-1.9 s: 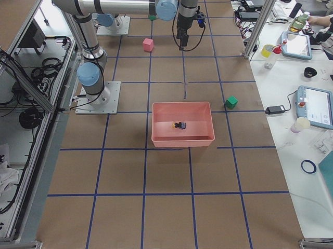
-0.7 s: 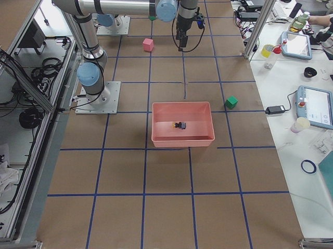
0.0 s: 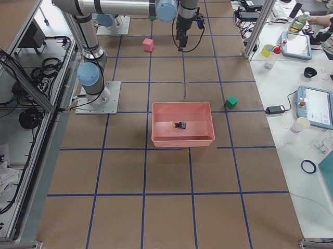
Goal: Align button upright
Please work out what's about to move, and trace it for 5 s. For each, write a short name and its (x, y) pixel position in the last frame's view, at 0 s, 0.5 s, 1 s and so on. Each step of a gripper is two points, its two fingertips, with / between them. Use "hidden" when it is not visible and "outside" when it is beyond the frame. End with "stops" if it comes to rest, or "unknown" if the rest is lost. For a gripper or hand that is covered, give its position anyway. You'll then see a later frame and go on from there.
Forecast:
robot's right gripper: (178, 40)/(180, 51) (178, 40)/(180, 51) (181, 47)/(182, 59) (182, 62)/(182, 73) (190, 86)/(190, 97) (183, 102)/(183, 115) (181, 111)/(180, 123) (176, 113)/(175, 126) (177, 116)/(176, 129) (176, 117)/(175, 130) (174, 118)/(174, 129)

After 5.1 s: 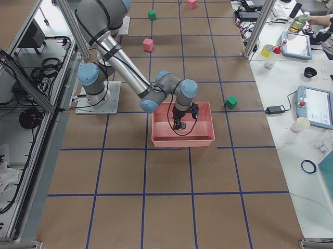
yellow-capped black push button: (180, 125) (183, 124) (187, 124) (193, 118) (203, 97) (205, 83) (205, 71) (205, 59) (202, 55) (199, 51) (197, 50)
robot's right gripper: (174, 119)/(174, 129) (174, 122)/(174, 127) (180, 122)/(181, 128) (184, 119)/(185, 124) (195, 99)/(196, 104) (199, 75)/(200, 79) (203, 65)/(204, 69) (200, 56)/(200, 60) (197, 50)/(197, 54) (194, 49)/(195, 53) (192, 50)/(193, 54)

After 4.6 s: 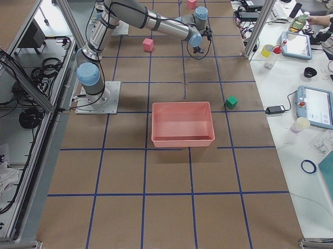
yellow-capped black push button: (199, 50) (197, 51) (195, 51) (193, 51) stops
robot's right gripper: (194, 49)/(195, 53) (192, 50)/(193, 54) (190, 52)/(191, 56) (188, 50)/(190, 54) (189, 50)/(191, 53) (188, 50)/(190, 54) (187, 51)/(189, 55) (187, 46)/(190, 53) (190, 38)/(194, 46) (193, 43)/(196, 50) (197, 51)/(199, 60)

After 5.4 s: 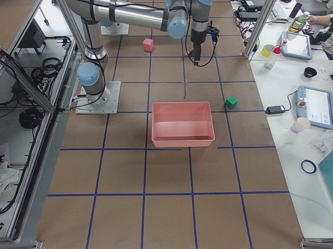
robot's left gripper: outside outside outside outside outside outside/(181, 1) (184, 10)/(186, 16) (186, 22)/(187, 28) (183, 34)/(185, 41) (183, 43)/(186, 50) (187, 47)/(188, 53)
robot's right gripper: (195, 56)/(196, 65) (195, 54)/(195, 63) (195, 49)/(196, 60) (194, 44)/(197, 54) (190, 39)/(193, 49) (190, 38)/(192, 48) (188, 36)/(190, 47) (181, 39)/(183, 49) (177, 39)/(178, 49) stops

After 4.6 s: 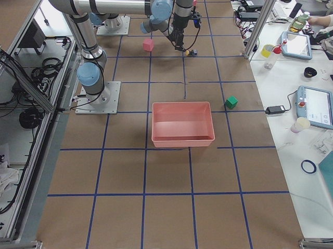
yellow-capped black push button: (191, 53) (191, 53) (192, 53) (192, 52) (193, 50) (193, 49) (191, 47) (188, 47) (185, 48) stops
robot's left gripper: (184, 44)/(186, 51) (187, 47)/(189, 54) (189, 49)/(189, 56) (189, 50)/(190, 55) (190, 50)/(190, 54) (192, 47)/(192, 50) (190, 44)/(190, 47) (183, 44)/(184, 48) (181, 46)/(183, 49) (183, 48)/(187, 50) (183, 46)/(188, 47)

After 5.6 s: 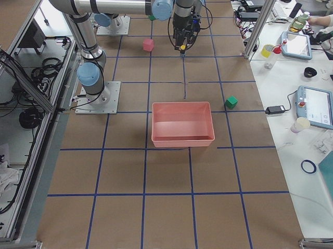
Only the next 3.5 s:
robot's left gripper: (182, 48)/(186, 49) (181, 48)/(186, 49) (179, 46)/(188, 49) (182, 36)/(192, 38) (182, 17)/(188, 20) outside/(181, 4) outside outside

